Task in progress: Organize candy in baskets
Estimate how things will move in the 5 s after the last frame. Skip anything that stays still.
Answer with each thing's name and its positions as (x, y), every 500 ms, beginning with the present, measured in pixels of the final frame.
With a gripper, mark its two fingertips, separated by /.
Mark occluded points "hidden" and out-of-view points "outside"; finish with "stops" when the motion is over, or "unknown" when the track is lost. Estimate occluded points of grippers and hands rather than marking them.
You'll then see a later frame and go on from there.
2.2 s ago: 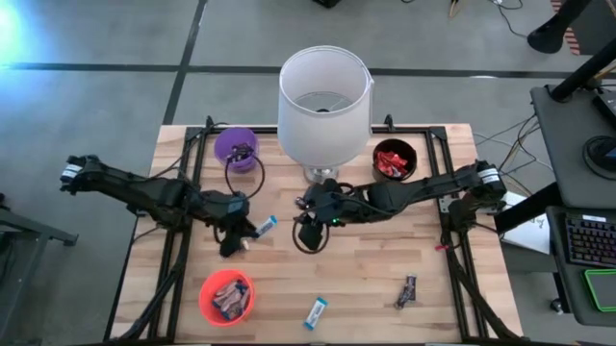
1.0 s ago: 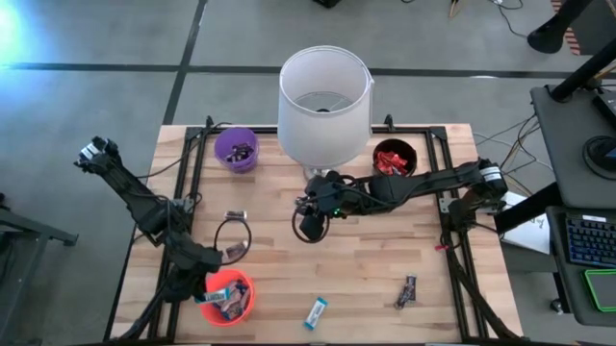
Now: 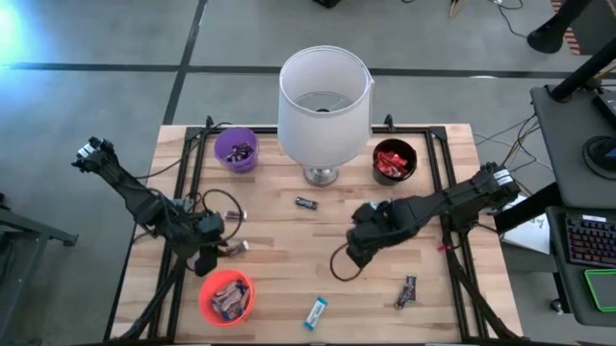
robot's left gripper: (228, 248)/(228, 255) (231, 213)/(234, 220) (219, 193)/(222, 200) (210, 184)/(213, 192) (207, 184)/(210, 191) (208, 184)/(211, 192) (208, 184)/(211, 192) (212, 186)/(214, 193) (213, 186)/(216, 193) stops
robot's right gripper: (366, 245)/(373, 238) (383, 264)/(393, 260) (394, 276)/(404, 275) (383, 291)/(394, 291) (373, 304)/(382, 301) (365, 295)/(374, 294) (386, 308)/(392, 299) (403, 299)/(400, 288) (404, 301)/(399, 292) stops

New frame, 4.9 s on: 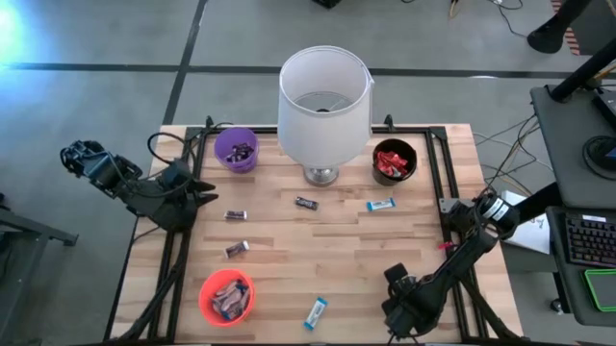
small dark wrapped candy: hidden hidden hidden hidden (293, 244) (262, 226) (248, 225) (248, 221) (249, 218) (249, 210) (235, 179)
robot's left gripper: (216, 188)/(219, 195) (216, 188)/(219, 196) (217, 189)/(219, 196) (217, 189)/(220, 196) (226, 193)/(228, 201) (234, 199)/(234, 209) (241, 216)/(240, 226) (249, 213)/(247, 222) (252, 212)/(251, 219) (250, 212)/(250, 213) (234, 176)/(234, 176)
robot's right gripper: (407, 304)/(402, 295) (403, 300)/(402, 298) (390, 296)/(390, 295) (353, 277)/(353, 277) (296, 248)/(296, 248) (264, 228)/(264, 228) (250, 228)/(250, 228) (250, 224)/(250, 224) (250, 223)/(251, 222) (250, 223)/(251, 217) (266, 229)/(270, 219)

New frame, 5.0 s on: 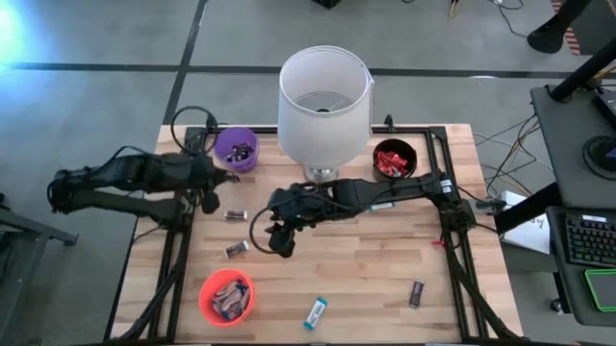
small dark wrapped candy: (235, 179) (227, 150) (232, 152) (234, 153) stops
dark candy bar: hidden hidden hidden hidden hidden hidden hidden (306, 203) (306, 203) (302, 204) (286, 208)
robot's left gripper: (234, 176)/(234, 176) (225, 145)/(225, 145) (226, 138)/(228, 142) (229, 140)/(232, 145) (229, 141)/(232, 145) (229, 141)/(232, 145) (229, 141)/(231, 145) (229, 141)/(231, 145) (229, 141)/(231, 145) (229, 141)/(231, 145) (236, 153)/(237, 157)
robot's right gripper: (266, 229)/(270, 219) (278, 229)/(283, 221) (278, 228)/(283, 220) (296, 231)/(301, 221) (300, 228)/(303, 218) (301, 211)/(303, 201) (302, 209)/(304, 199) (307, 209)/(309, 199) (309, 208)/(311, 200) (311, 207)/(311, 206) (300, 212)/(300, 211)

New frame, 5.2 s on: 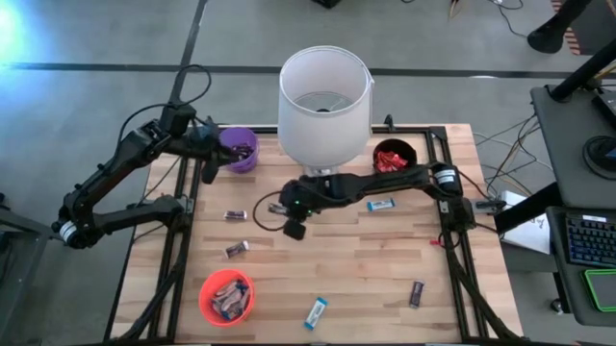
dark candy bar: (279, 210) (264, 192) (257, 190) (252, 200) (245, 194) (242, 181) (243, 179) (241, 179) (241, 179) (240, 179) (236, 171)
robot's left gripper: (238, 156)/(238, 160) (238, 163)/(237, 169) (238, 167)/(235, 174) (238, 167)/(235, 174) (232, 179)/(227, 185) (236, 176)/(231, 183) (242, 172)/(237, 180) (242, 173)/(238, 179) (242, 174)/(239, 179) stops
robot's right gripper: (286, 212)/(286, 212) (267, 184)/(267, 184) (263, 190)/(264, 189) (264, 205)/(264, 205) (249, 198)/(249, 197) (248, 186)/(248, 185) (247, 184)/(247, 184) (245, 186)/(246, 186) (245, 186)/(246, 186) (244, 185)/(244, 184) (241, 195)/(246, 186)

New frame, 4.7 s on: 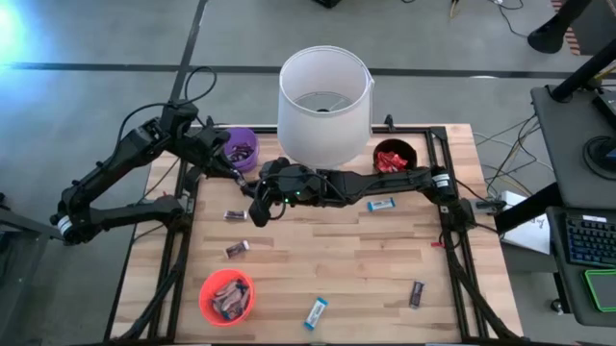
dark candy bar: (240, 179) (234, 166) (227, 153) (232, 148) stops
robot's left gripper: (240, 176)/(240, 176) (242, 171)/(242, 171) (235, 150)/(235, 150) (225, 141)/(225, 141) (224, 139)/(227, 143) (216, 171)/(218, 178) (210, 191)/(210, 198) (217, 198)/(217, 205) (222, 203)/(221, 210) (224, 205)/(223, 212) (233, 206)/(231, 213)
robot's right gripper: (243, 187)/(244, 184) (245, 202)/(250, 193) (270, 219)/(276, 210) (281, 221)/(287, 212) (281, 220)/(287, 211) (281, 217)/(286, 207) stops

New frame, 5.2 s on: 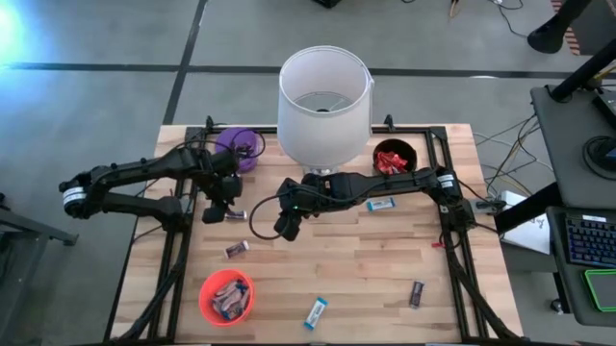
brown candy bar with silver ends: (235, 214) (235, 214) (235, 214) (235, 214) (235, 214) (235, 214) (235, 214) (235, 214) (235, 214) (232, 200) (227, 184)
robot's left gripper: (233, 206)/(231, 213) (230, 175)/(232, 183) (229, 186)/(230, 194) (233, 203)/(232, 211) (232, 209)/(230, 218) (230, 211)/(229, 221) (233, 212)/(232, 221) (235, 214)/(233, 219) (236, 219)/(236, 220) (235, 204)/(235, 205) (232, 175)/(232, 176)

